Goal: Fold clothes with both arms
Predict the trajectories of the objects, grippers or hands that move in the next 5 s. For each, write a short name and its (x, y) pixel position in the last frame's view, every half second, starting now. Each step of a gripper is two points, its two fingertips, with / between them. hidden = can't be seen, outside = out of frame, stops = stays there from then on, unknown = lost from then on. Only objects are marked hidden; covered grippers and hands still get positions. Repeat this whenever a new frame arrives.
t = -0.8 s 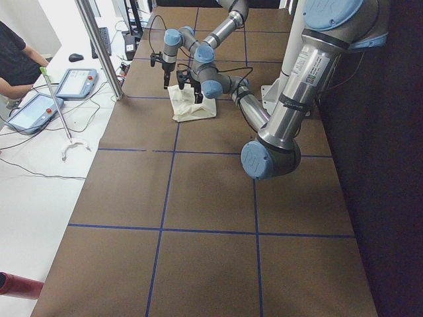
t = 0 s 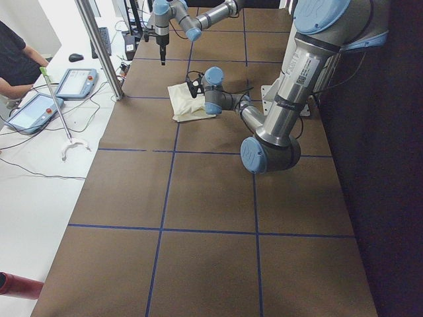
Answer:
robot's left gripper: (204, 95)/(200, 85) (202, 98)/(202, 98) (203, 104)/(203, 104) (205, 109)/(205, 109) (206, 112)/(206, 112) (207, 108)/(207, 108) (207, 112)/(207, 112) (206, 115)/(206, 115) (203, 114)/(203, 113) (188, 116)/(186, 106) (167, 138)/(170, 123)
robot's right gripper: (164, 65)/(164, 56) (164, 64)/(164, 55) (164, 64)/(164, 56) (164, 64)/(164, 56) (164, 65)/(164, 56) (165, 65)/(165, 56) (165, 66)/(165, 57) (166, 67)/(166, 58) (167, 66)/(167, 58) (170, 59)/(170, 52) (170, 42)/(170, 35)

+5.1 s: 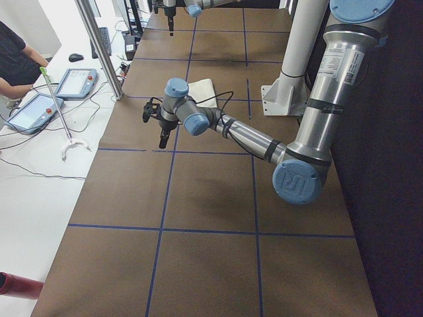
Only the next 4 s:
robot's left gripper: (163, 146)/(167, 130) (153, 186)/(164, 170) (164, 214)/(178, 195) (169, 237)/(180, 215) (172, 239)/(182, 217) (172, 239)/(182, 217) (174, 240)/(183, 218) stops
robot's right gripper: (171, 37)/(171, 30) (187, 16)/(185, 9) (202, 9)/(200, 3) (207, 5)/(206, 0) stops

